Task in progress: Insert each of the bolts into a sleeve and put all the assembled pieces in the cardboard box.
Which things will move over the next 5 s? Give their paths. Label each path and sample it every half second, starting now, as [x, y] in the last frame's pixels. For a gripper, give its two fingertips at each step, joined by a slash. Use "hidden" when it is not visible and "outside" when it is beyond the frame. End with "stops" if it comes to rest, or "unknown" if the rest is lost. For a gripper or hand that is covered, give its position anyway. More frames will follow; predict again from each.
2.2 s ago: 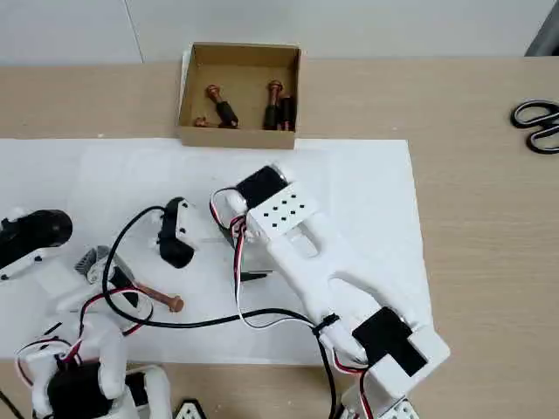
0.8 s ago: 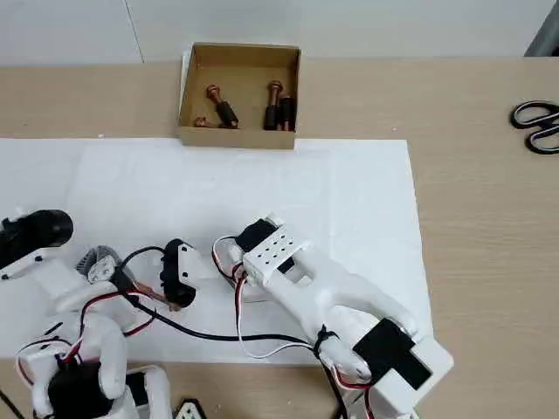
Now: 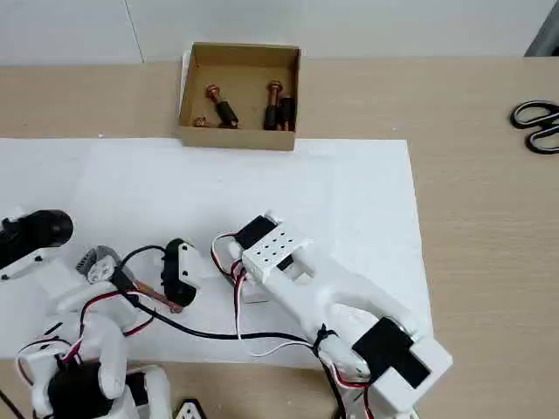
left gripper: [93, 249]/[100, 247] [88, 244]/[94, 242] [88, 244]/[94, 242] [88, 244]/[94, 242] [80, 215]/[87, 213] [86, 189]/[94, 188] [110, 181]/[120, 182] [126, 186]/[137, 192] [107, 246]/[125, 259] [111, 269]/[133, 297] [128, 282]/[149, 313]
right gripper: [275, 288]/[282, 276] [274, 264]/[281, 252] [269, 238]/[278, 227] [330, 190]/[342, 185] [348, 214]/[361, 211] [355, 234]/[369, 231] [364, 237]/[377, 235] [370, 240]/[383, 238] stops

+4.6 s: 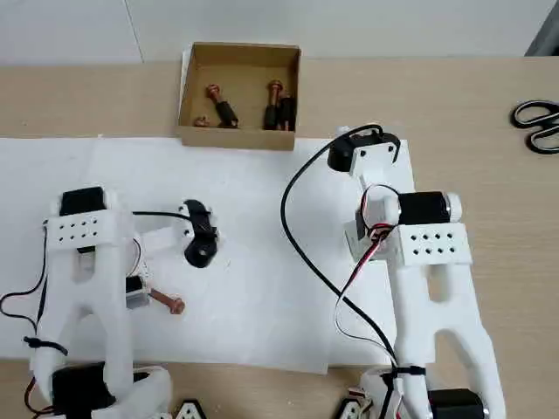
copper bolt: [157, 296] [157, 296] [157, 296] [157, 296] [157, 296] [157, 296] [158, 295] [158, 291] [157, 290] [158, 266] hidden
left gripper: [114, 272]/[136, 304] [132, 285]/[152, 315] [141, 281]/[156, 312] [146, 275]/[159, 304] [149, 283]/[161, 311] [150, 282]/[162, 310] [151, 282]/[164, 314] [156, 281]/[167, 311] [161, 283]/[168, 303] [164, 262]/[168, 275] [160, 224]/[165, 234]

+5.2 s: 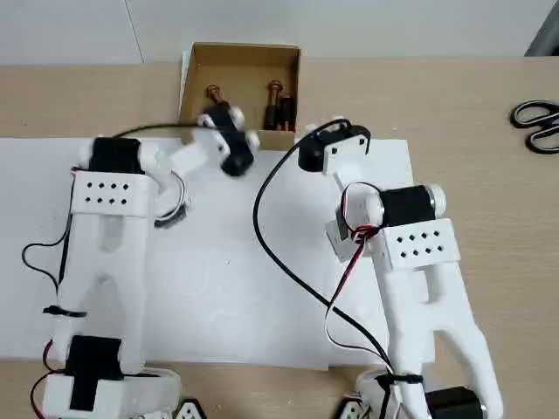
copper bolt: hidden [140, 183] [140, 146] [144, 164] [159, 204] [183, 224] [211, 238] [238, 252] [239, 256] [250, 272] [265, 275]
black sleeve: hidden hidden [320, 182] [311, 201] [306, 231] [299, 250] [284, 263] [270, 277] [260, 285] [263, 285] [273, 281]
left gripper: [157, 209]/[162, 218] [141, 182]/[150, 185] [132, 136]/[143, 136] [128, 150]/[141, 146] [140, 194]/[154, 188] [164, 216]/[178, 210] [191, 229]/[206, 223] [218, 241]/[234, 236] [221, 240]/[237, 236] [231, 264]/[247, 262] [243, 273]/[256, 274]
right gripper: [352, 237]/[365, 234] [342, 214]/[356, 211] [321, 195]/[336, 190] [302, 207]/[319, 201] [295, 235]/[314, 230] [288, 254]/[306, 248] [274, 268]/[292, 260] [259, 283]/[277, 273] [249, 291]/[266, 280] [252, 293]/[269, 282] [263, 288]/[278, 276]

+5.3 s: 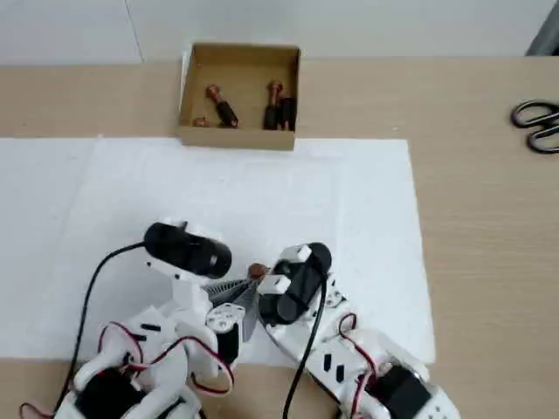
copper bolt: [274, 277] [275, 274] [276, 272] [282, 220] [287, 168] [292, 126] hidden hidden hidden [244, 120] [244, 120]
black sleeve: [279, 278] [280, 276] [281, 274] [285, 224] [288, 174] [289, 129] [278, 104] [268, 89] [257, 106] [249, 121] [249, 121]
left gripper: [250, 278]/[261, 282] [244, 273]/[262, 282] [234, 264]/[262, 281] [204, 257]/[224, 268] [174, 250]/[187, 254] [150, 245]/[157, 244] stops
right gripper: [269, 285]/[283, 272] [271, 283]/[285, 270] [273, 281]/[286, 268] [276, 230]/[291, 219] [279, 179]/[295, 171] [280, 134]/[297, 127] [270, 109]/[286, 104] [261, 94]/[276, 90] [257, 95]/[276, 90] [259, 92]/[281, 87] [266, 84]/[288, 79]

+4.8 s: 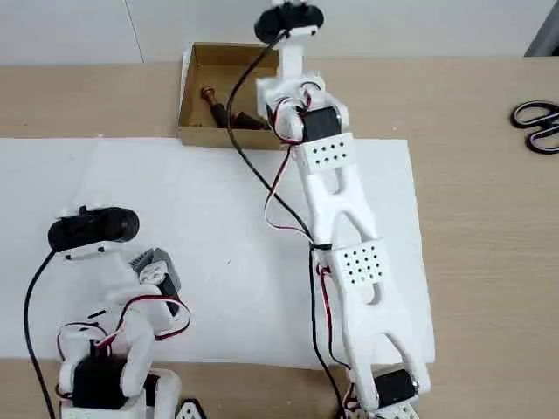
left gripper: [154, 250]/[161, 249] [148, 243]/[155, 242] [138, 233]/[145, 232] [136, 234]/[143, 233] [136, 234]/[143, 233] [136, 234]/[143, 233] [141, 239]/[148, 238] [151, 250]/[158, 249] [161, 260]/[168, 260] [163, 275]/[170, 276] [163, 275]/[170, 276]
right gripper: [261, 87]/[284, 83] [274, 79]/[295, 74] [301, 66]/[318, 63] [323, 33]/[337, 31] [352, 106]/[365, 104] [382, 179]/[394, 177] [392, 233]/[402, 232] [375, 258]/[384, 257] [366, 273]/[376, 272] [365, 278]/[375, 278] [365, 278]/[375, 278]

